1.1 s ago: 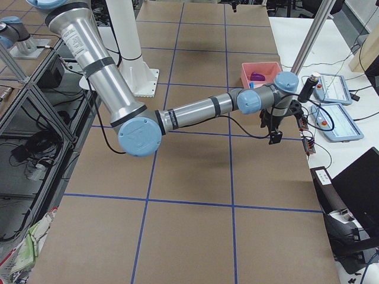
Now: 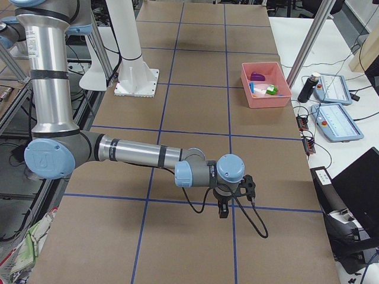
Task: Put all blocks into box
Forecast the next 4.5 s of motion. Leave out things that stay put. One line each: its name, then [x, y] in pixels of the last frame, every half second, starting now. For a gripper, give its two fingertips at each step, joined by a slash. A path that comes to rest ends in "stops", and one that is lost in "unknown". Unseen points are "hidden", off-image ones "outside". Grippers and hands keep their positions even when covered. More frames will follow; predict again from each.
robot's left gripper: [216, 3]/[214, 8] outside/[214, 3] outside/[213, 2] stops
robot's right gripper: [219, 191]/[222, 212] [208, 193]/[209, 215] [203, 195]/[203, 217] [201, 182]/[200, 203] [198, 175]/[198, 196] [200, 175]/[201, 196] [204, 176]/[206, 197] [204, 177]/[206, 198] stops

